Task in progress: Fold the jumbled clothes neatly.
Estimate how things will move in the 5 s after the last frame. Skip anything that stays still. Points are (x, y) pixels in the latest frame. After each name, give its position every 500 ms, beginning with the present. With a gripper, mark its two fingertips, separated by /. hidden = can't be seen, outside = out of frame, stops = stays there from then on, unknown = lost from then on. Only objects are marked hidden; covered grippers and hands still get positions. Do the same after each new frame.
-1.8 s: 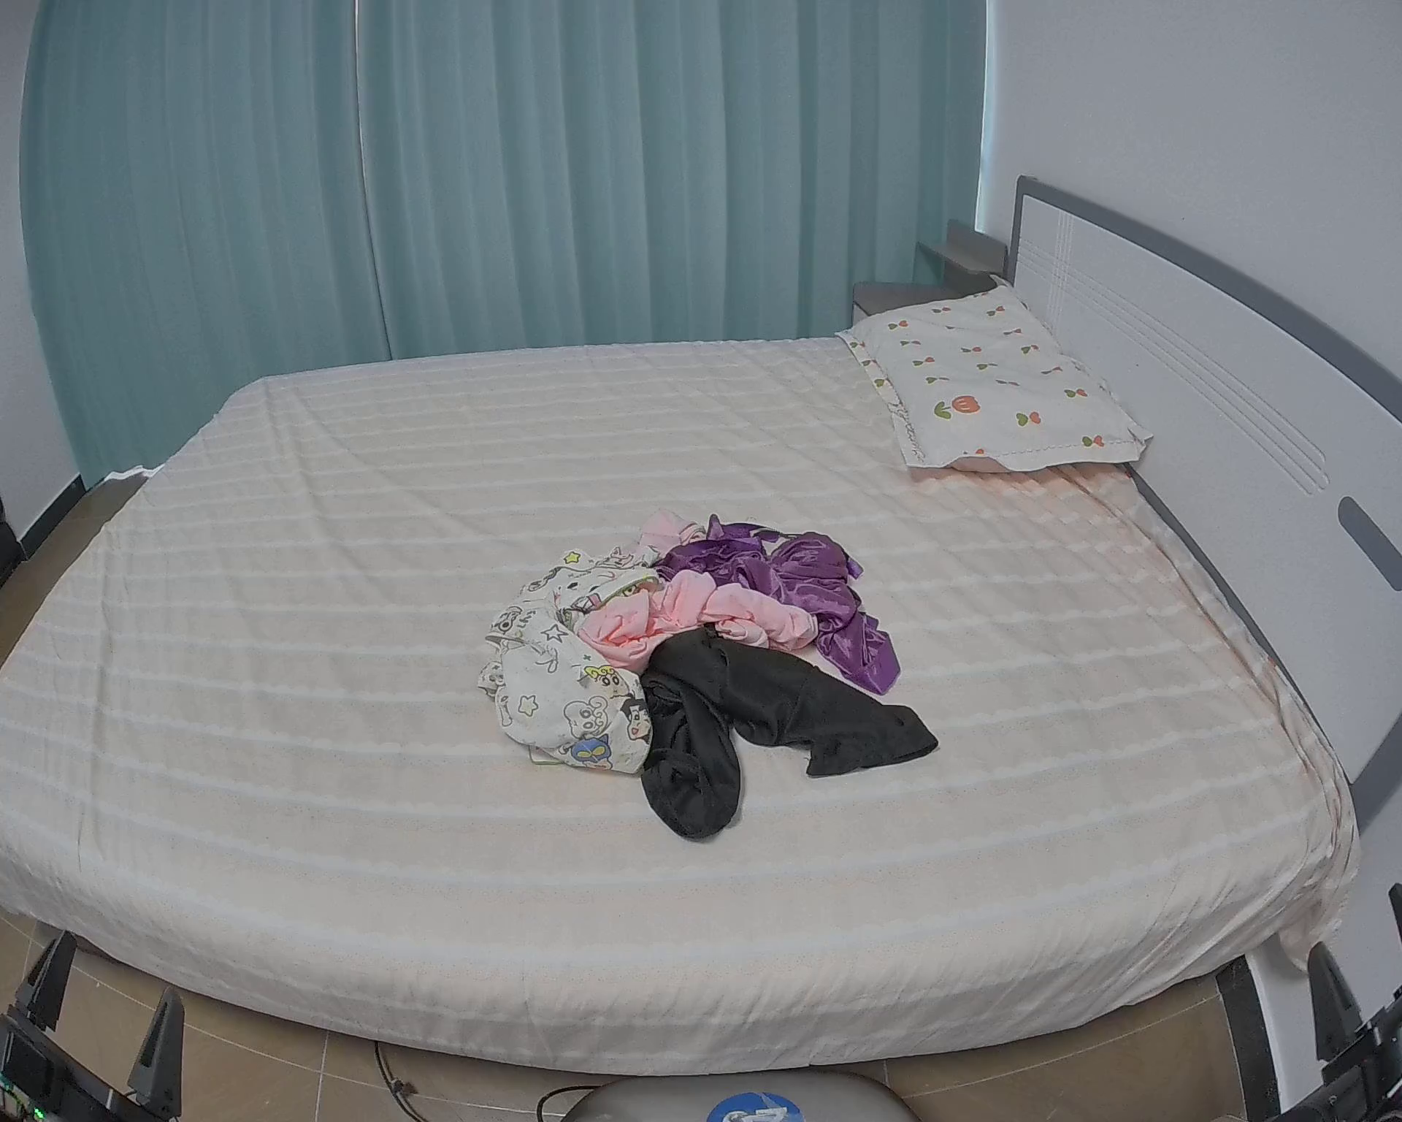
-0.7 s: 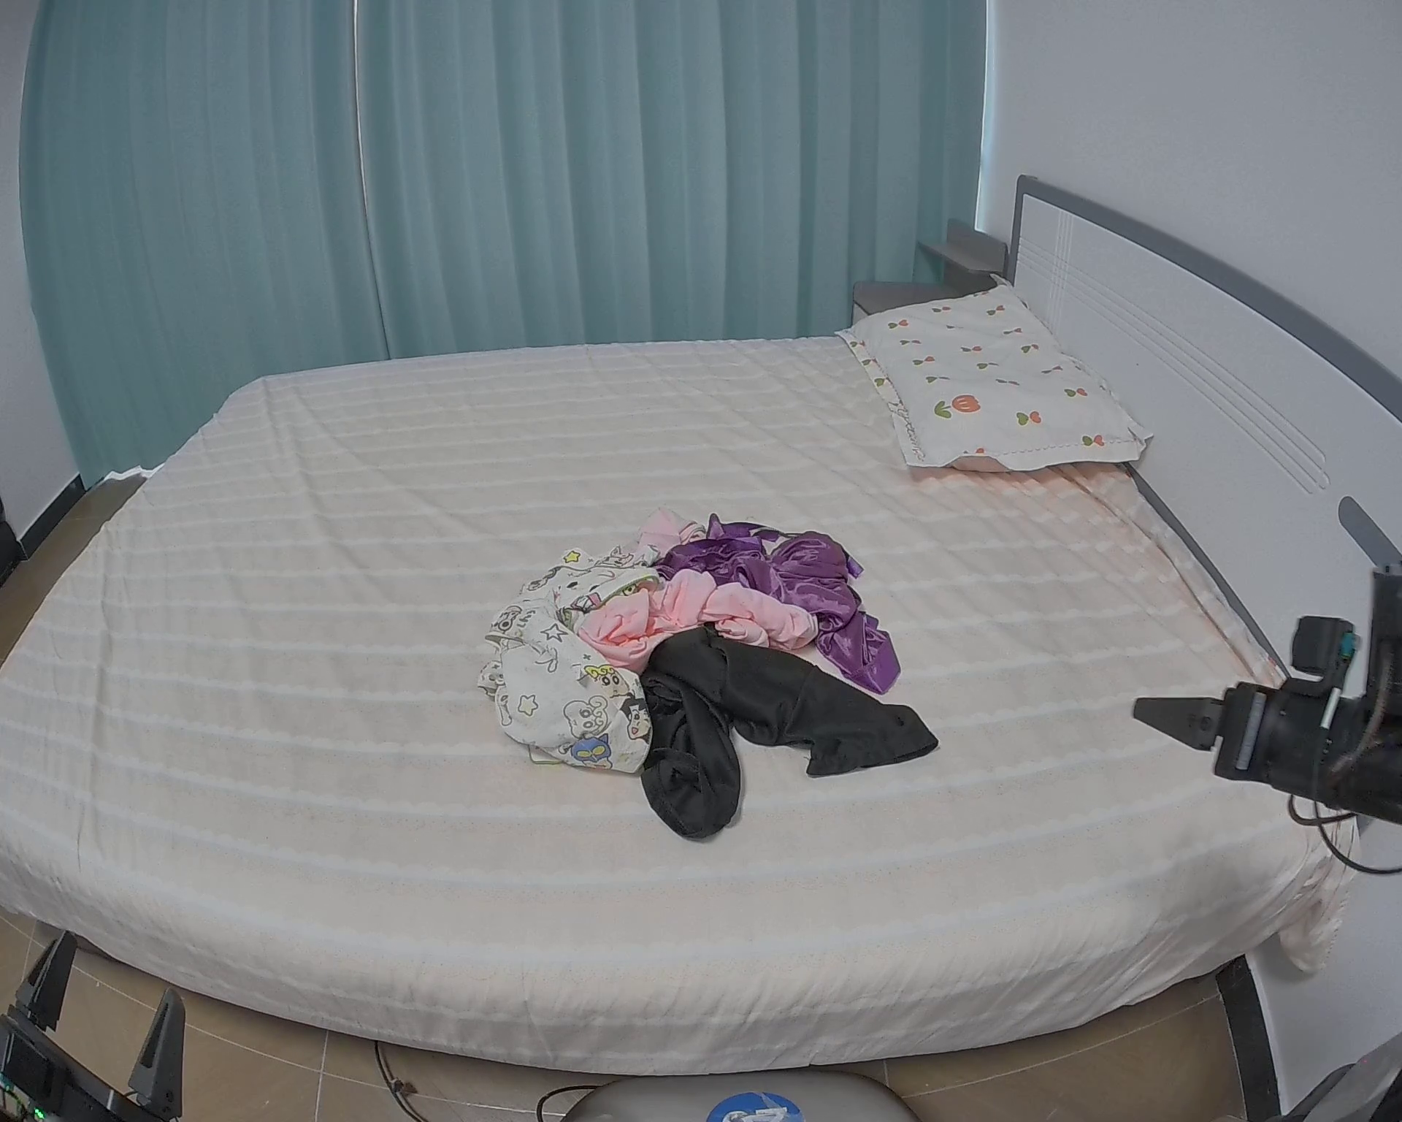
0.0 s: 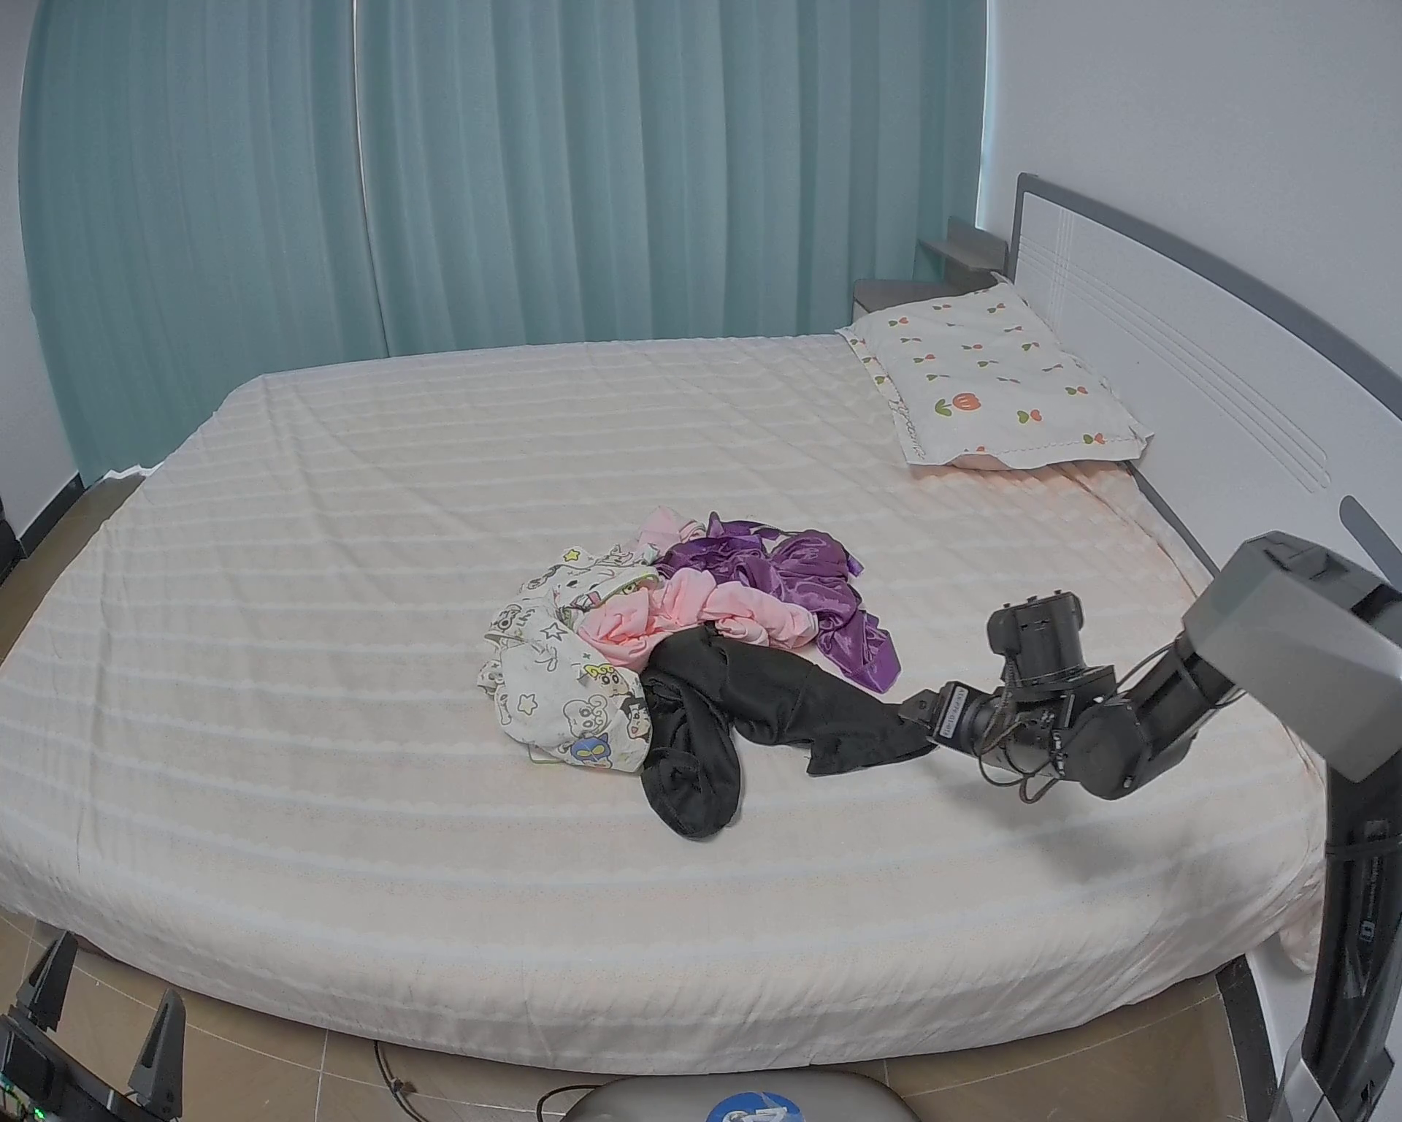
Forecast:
black T-shirt: (756, 717) (756, 717) (756, 717) (760, 718) (764, 720) (768, 721) (771, 721) (772, 720) (773, 719) (801, 686) (766, 637)
robot's left gripper: (72, 936)/(173, 993) (72, 936)/(173, 993) (72, 936)/(173, 993) (42, 902)/(131, 962) (94, 777)/(188, 830) (298, 706)/(412, 720) (555, 744)/(665, 740) (681, 792)/(779, 782) (694, 794)/(704, 793) (658, 722)/(664, 720) (476, 488)/(482, 483)
robot's right gripper: (901, 700)/(983, 734) (853, 698)/(931, 728) (878, 732)/(885, 734) (914, 764)/(919, 767) (935, 755)/(940, 759) (939, 746)/(943, 749) (945, 738)/(949, 742) (949, 731)/(953, 734) (949, 726)/(953, 730) (968, 641)/(972, 645) (1055, 396)/(1058, 401)

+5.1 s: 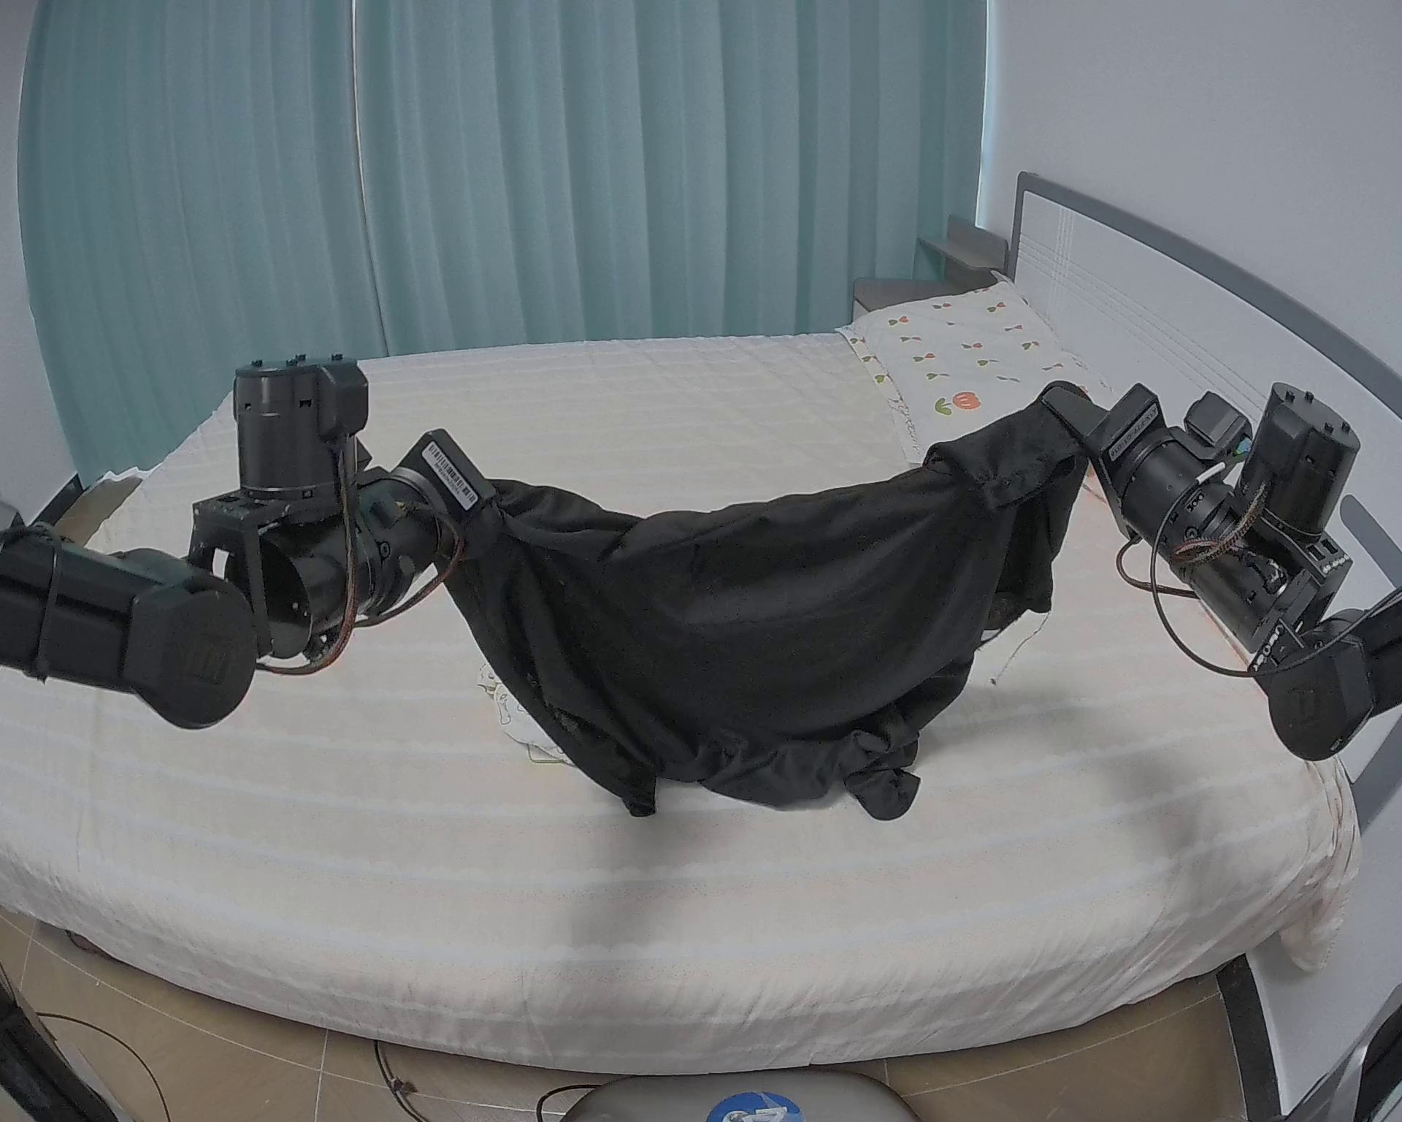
black T-shirt: (756, 627) (756, 682) (753, 678) (737, 665) (721, 667) (711, 671) (703, 677) (697, 682) (692, 695) (699, 710) (703, 723)
robot's left gripper: (465, 503)/(470, 498) (495, 569)/(501, 563) (482, 592)/(488, 587) (440, 574)/(445, 569) (402, 549)/(406, 543) (386, 540)/(390, 534) (361, 546)/(365, 540) (334, 550)/(338, 545) (341, 567)/(345, 562) stops
robot's right gripper: (1055, 394)/(1058, 400) (990, 482)/(993, 487) (987, 489)/(990, 494) (970, 483)/(974, 488) (948, 451)/(951, 456) (938, 434)/(941, 439) (917, 421)/(920, 426) (915, 424)/(919, 429) (926, 441)/(930, 446) stops

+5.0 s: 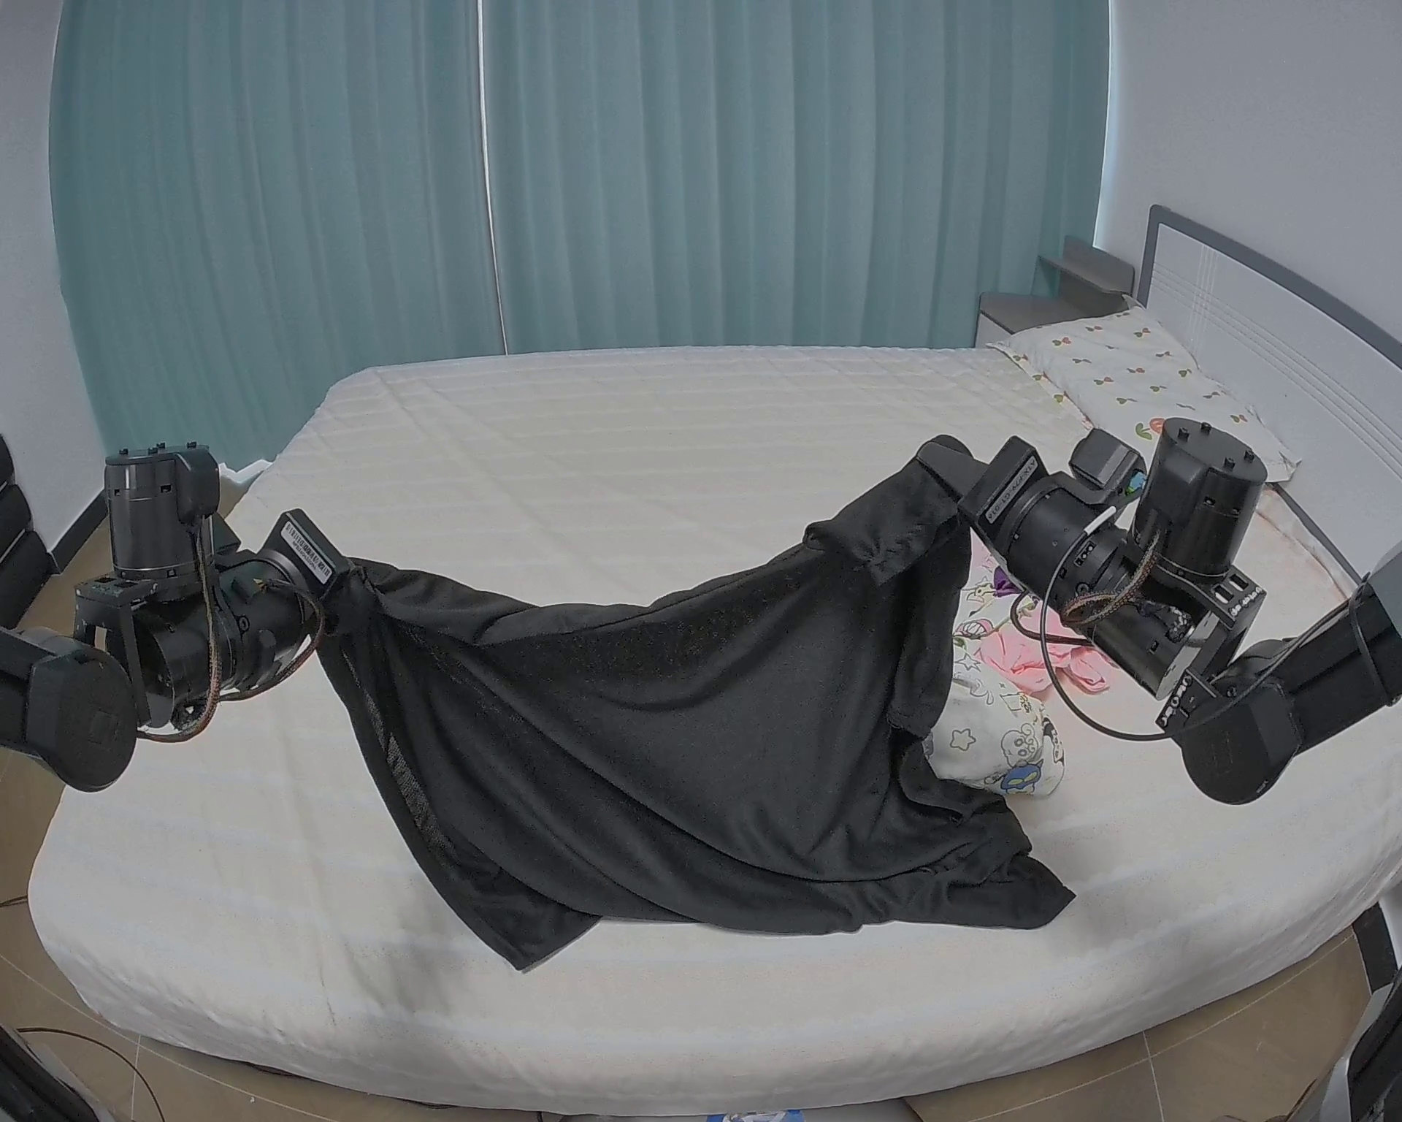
black T-shirt: (703, 723) (696, 718) (694, 725) (710, 701) (737, 654) (755, 618) (745, 652) (745, 765) (745, 817) (745, 844) (744, 831)
robot's left gripper: (344, 573)/(347, 567) (324, 580)/(328, 574) (322, 602)/(325, 597) (326, 627)/(330, 622) (312, 599)/(316, 593) (267, 454)/(270, 445) (367, 498)/(371, 490) (461, 577)/(464, 571) (459, 668)/(510, 592) (424, 686)/(479, 606) (419, 805)/(478, 727)
robot's right gripper: (932, 446)/(936, 451) (933, 449)/(937, 454) (946, 464)/(950, 469) (977, 486)/(981, 491) (1070, 411)/(1072, 418) (1266, 121)/(1265, 131) (1075, 243)/(1077, 249) (978, 412)/(981, 416) (920, 498)/(975, 555) (949, 585)/(1007, 640) (972, 700)/(1034, 758)

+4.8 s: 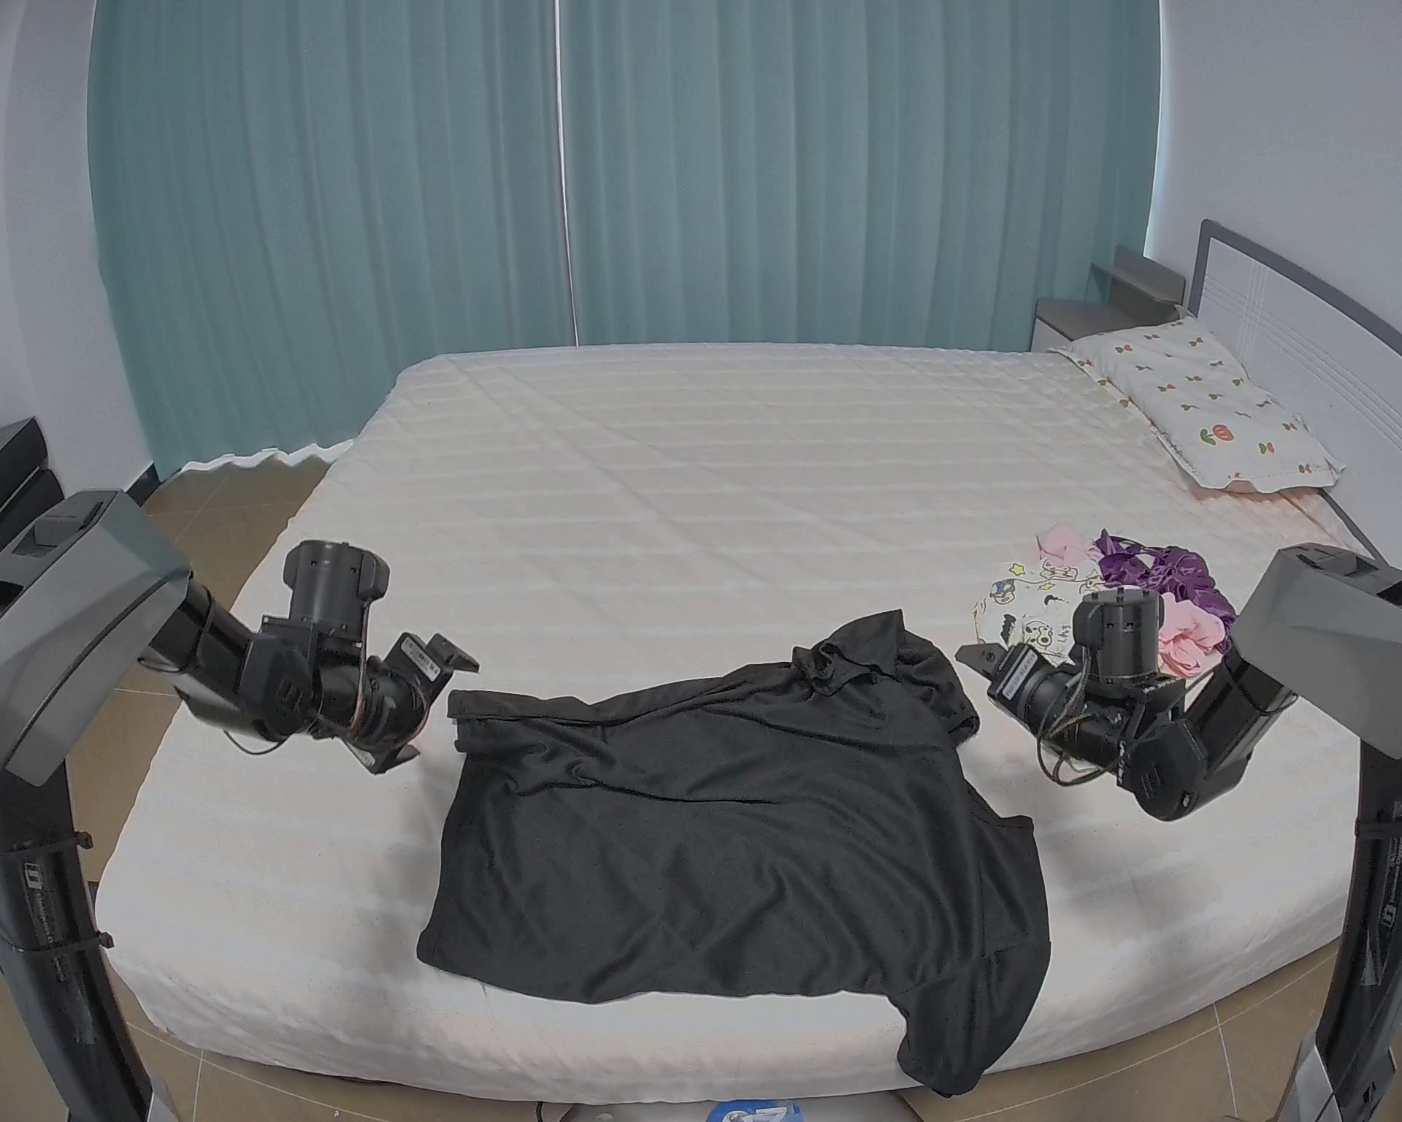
black T-shirt: (745, 837) (744, 821) (743, 805) (743, 802) (743, 802) (741, 804) (739, 806) (744, 806) (750, 811) stops
robot's left gripper: (418, 760)/(475, 681) (418, 849)/(479, 774) (422, 880)/(492, 816) (423, 906)/(502, 856) (448, 910)/(460, 904) (395, 934)/(400, 932) (383, 935)/(388, 934) (381, 944)/(386, 943) (386, 951)/(391, 950) (362, 938)/(452, 907) (375, 907)/(458, 864)
robot's right gripper: (967, 663)/(1029, 719) (963, 730)/(1025, 787) (956, 742)/(1018, 798) (954, 744)/(1016, 799) (967, 733)/(1029, 789) (996, 753)/(1061, 800) (993, 798)/(1039, 828) (1060, 841)/(1064, 843) (1091, 853)/(1094, 855) (1056, 764)/(1120, 812) (1003, 684)/(1067, 741)

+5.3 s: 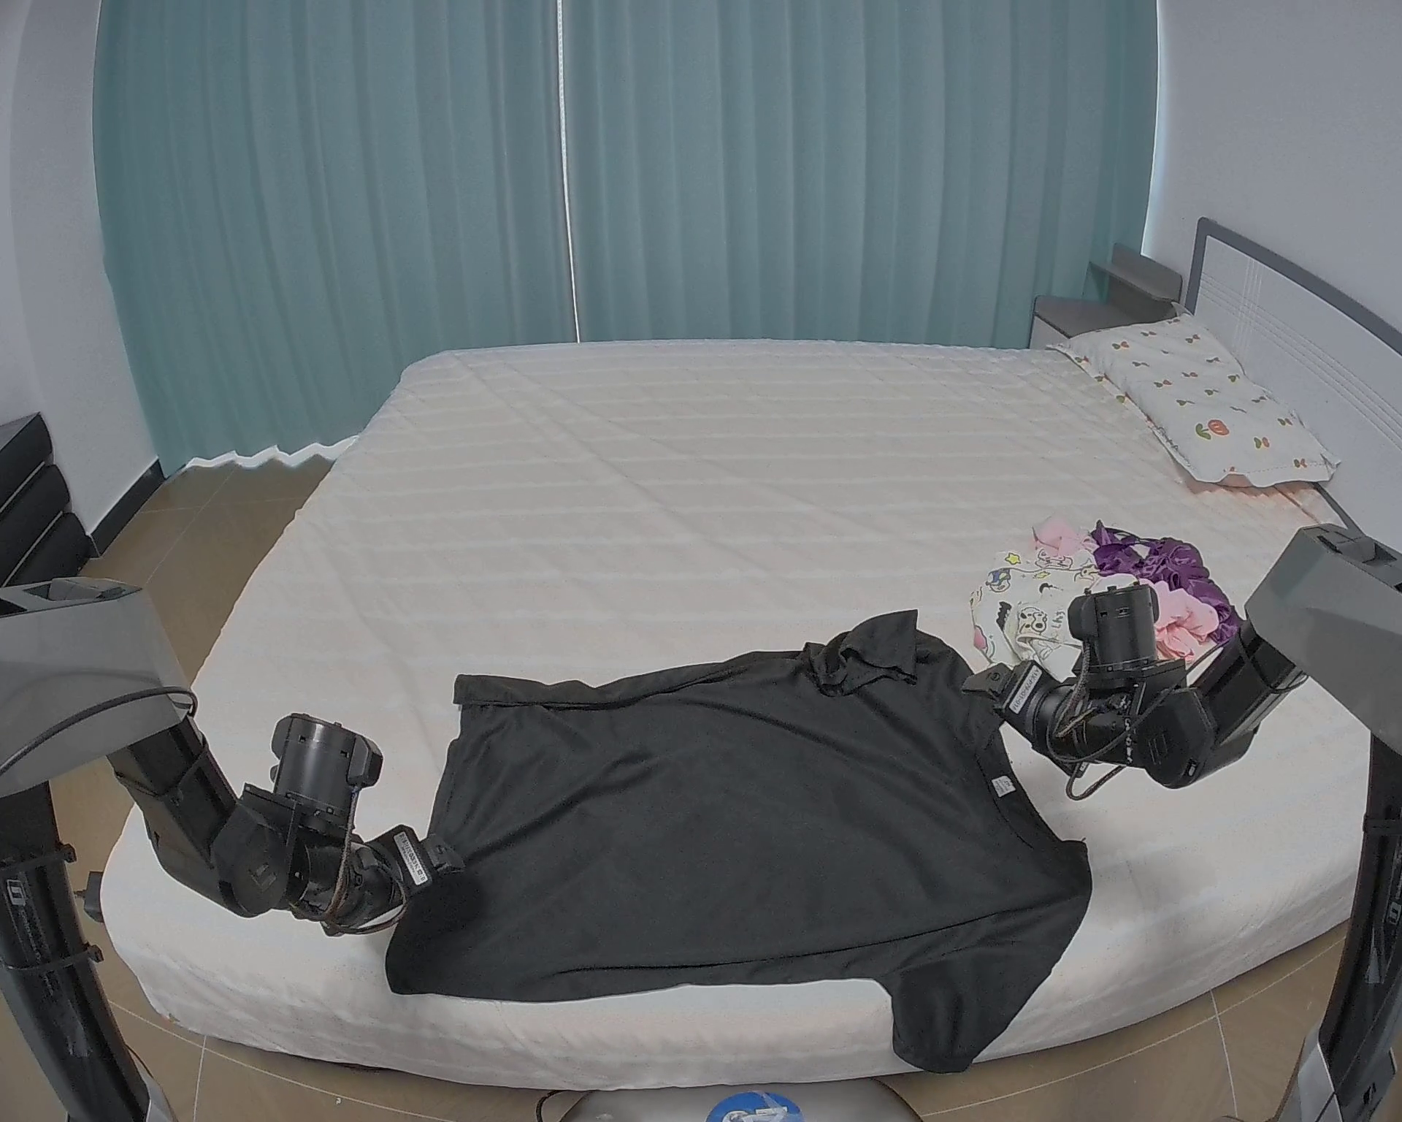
robot's left gripper: (376, 909)/(460, 865) (372, 912)/(452, 865) (380, 909)/(454, 855) (392, 900)/(461, 838) (394, 900)/(459, 833) (393, 896)/(458, 828) (403, 838)/(465, 765) (430, 757)/(493, 684) (458, 769)/(519, 694) stops
robot's right gripper: (969, 681)/(1034, 737) (941, 656)/(1000, 719) (914, 631)/(970, 696) (897, 641)/(950, 703) (887, 591)/(927, 657) (920, 491)/(954, 557) (943, 587)/(991, 647) (991, 636)/(1045, 696) (1003, 631)/(1059, 692) (995, 641)/(1051, 701) (987, 678)/(1048, 729)

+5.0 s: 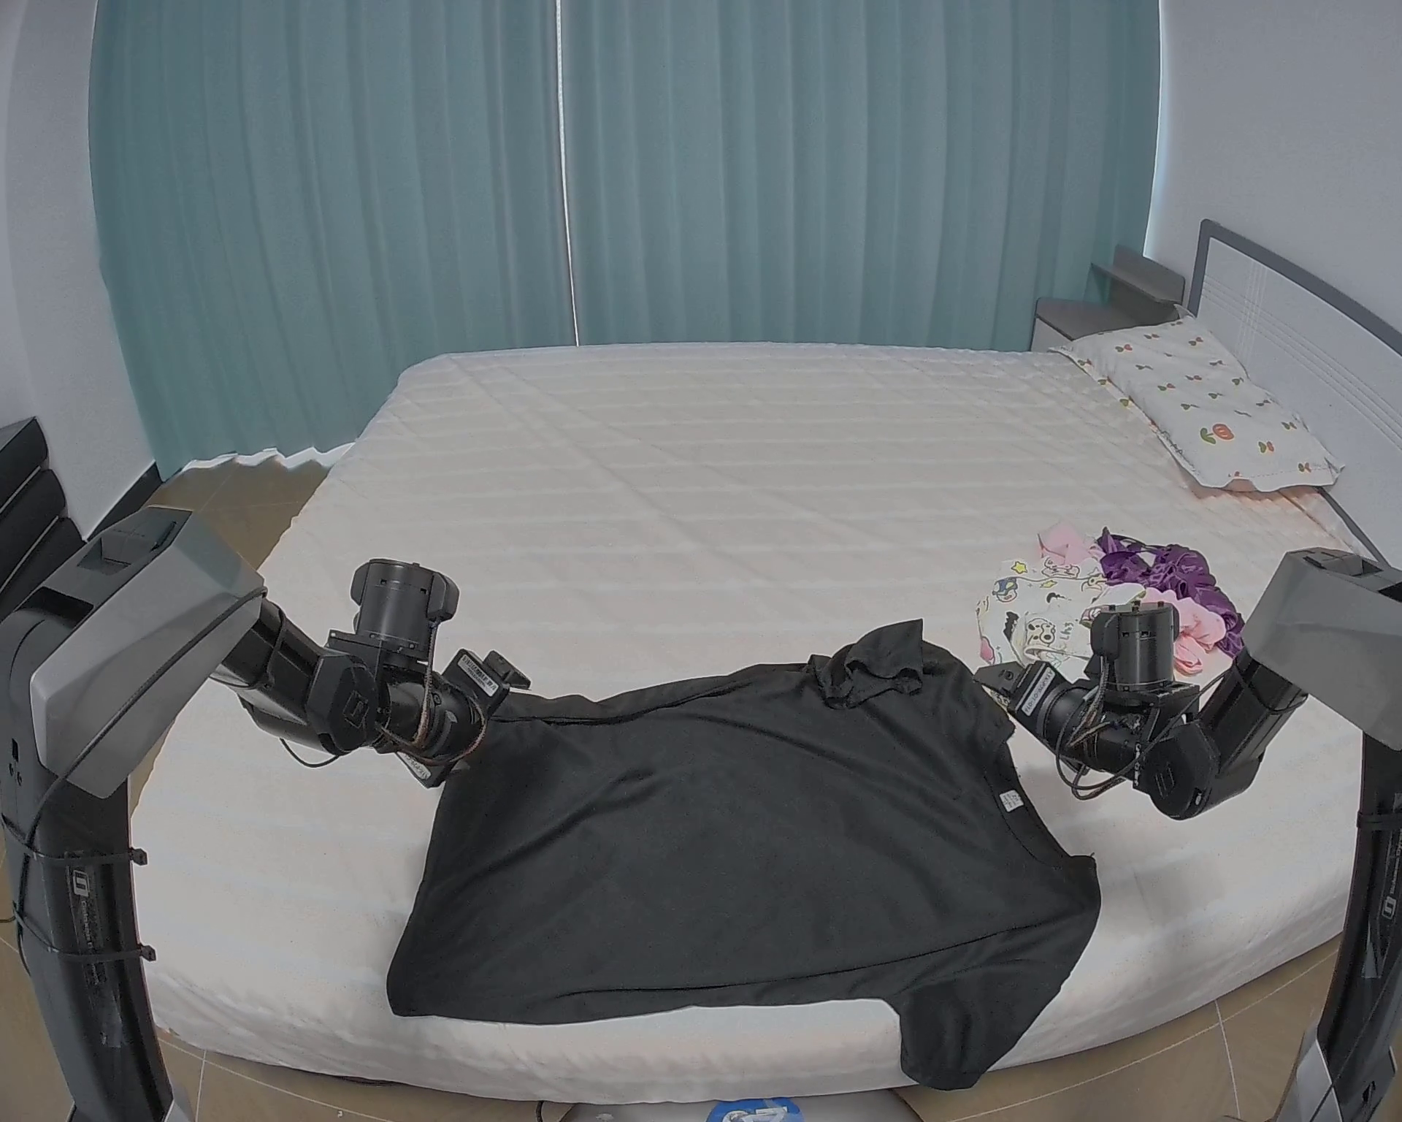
robot's left gripper: (466, 762)/(525, 685) (459, 734)/(514, 657) (455, 706)/(509, 638) (459, 711)/(511, 647) (469, 674)/(472, 670) (448, 648)/(451, 644) (405, 669)/(436, 630) (403, 728)/(454, 666) (411, 756)/(471, 702) (426, 719)/(486, 664) (434, 738)/(500, 693)
robot's right gripper: (987, 678)/(1048, 729) (989, 725)/(1050, 768) (993, 741)/(1054, 784) (992, 739)/(1053, 782) (991, 739)/(1052, 783) (993, 715)/(1052, 759) (985, 680)/(1041, 727) (974, 683)/(1032, 726) stops

